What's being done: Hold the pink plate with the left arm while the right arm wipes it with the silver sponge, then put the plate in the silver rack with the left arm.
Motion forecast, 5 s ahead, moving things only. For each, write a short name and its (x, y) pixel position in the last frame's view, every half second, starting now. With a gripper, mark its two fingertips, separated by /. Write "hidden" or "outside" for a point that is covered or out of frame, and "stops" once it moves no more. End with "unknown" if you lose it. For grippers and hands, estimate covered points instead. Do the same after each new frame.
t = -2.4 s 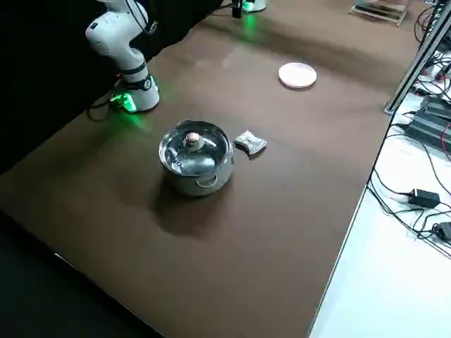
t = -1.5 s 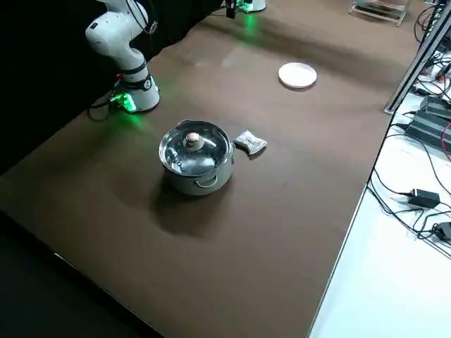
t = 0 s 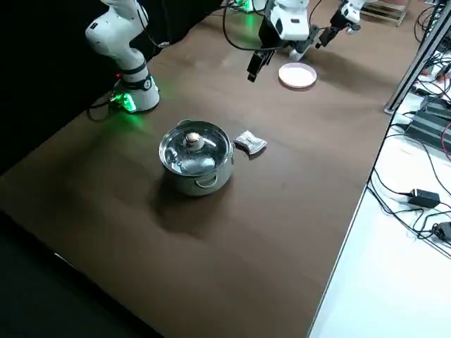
silver sponge: (250, 142) (250, 142) (250, 142) (250, 142) (250, 142) (250, 142) (250, 142) (257, 134) (271, 116) (286, 98) (292, 87)
robot's left gripper: (315, 49)/(320, 47) (309, 66)/(313, 64) (307, 69)/(310, 67) (305, 70)/(307, 69) stops
robot's right gripper: (249, 83)/(262, 67) (262, 103)/(273, 85) (261, 131)/(273, 115) (254, 142)/(268, 128) (245, 144)/(258, 133) (246, 145)/(256, 138) (244, 147)/(254, 140) (246, 146)/(251, 143) (263, 133)/(265, 132) (283, 103)/(285, 102) (290, 79)/(291, 78)

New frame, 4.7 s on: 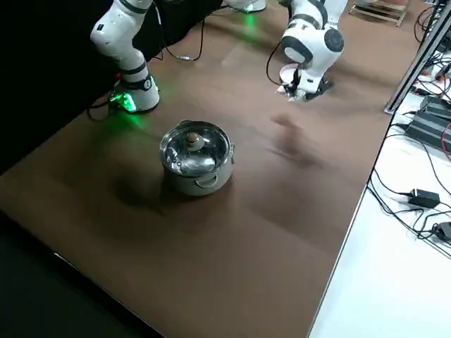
silver sponge: (290, 92) (293, 85) (297, 78) (299, 71) (299, 72) (298, 74) (299, 75) (300, 77) (301, 77) (300, 73) (296, 73)
robot's right gripper: (288, 94)/(290, 93) (293, 74)/(295, 73) (295, 63)/(296, 62) (296, 74)/(297, 72) (298, 78)/(299, 77) (297, 75)/(298, 74) (291, 76)/(292, 75) (291, 81)/(292, 80) (302, 83)/(303, 82) (300, 77)/(301, 76) (292, 75)/(294, 74)

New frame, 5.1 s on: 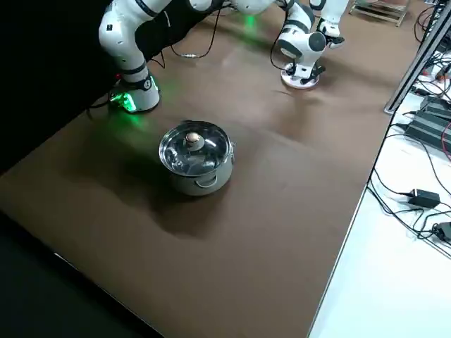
pink plate: (300, 76) (300, 76) (300, 76) (300, 76) (300, 76) (300, 76) (300, 76) (306, 66) (317, 50) (336, 30) (362, 6)
silver sponge: (295, 73) (297, 76) (298, 76) (299, 74) (298, 73) (293, 73) (288, 73) (275, 88) (256, 113) (249, 127) (249, 132)
robot's left gripper: (306, 70)/(307, 69) (306, 70)/(307, 69) (306, 70)/(307, 69) (306, 70)/(307, 69) (306, 70)/(307, 69) (306, 70)/(307, 69) (307, 70)/(307, 69) (307, 69)/(308, 69) (318, 47)/(318, 46) (343, 16)/(343, 16) outside
robot's right gripper: (291, 75)/(292, 74) (290, 79)/(291, 78) (302, 84)/(304, 83) (303, 80)/(304, 79) (294, 75)/(295, 74) (290, 77)/(291, 76) (288, 71)/(289, 70) (269, 103)/(270, 102) (252, 125)/(253, 124) (247, 134)/(249, 132) (254, 134)/(263, 123)

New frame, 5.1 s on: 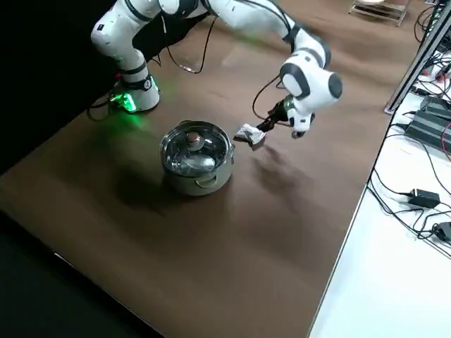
robot's right gripper: (258, 130)/(268, 116) (268, 99)/(281, 81) (267, 65)/(280, 47) (246, 51)/(261, 31) (239, 35)/(254, 16) (251, 38)/(265, 20) (244, 44)/(258, 27) (239, 50)/(254, 34) stops

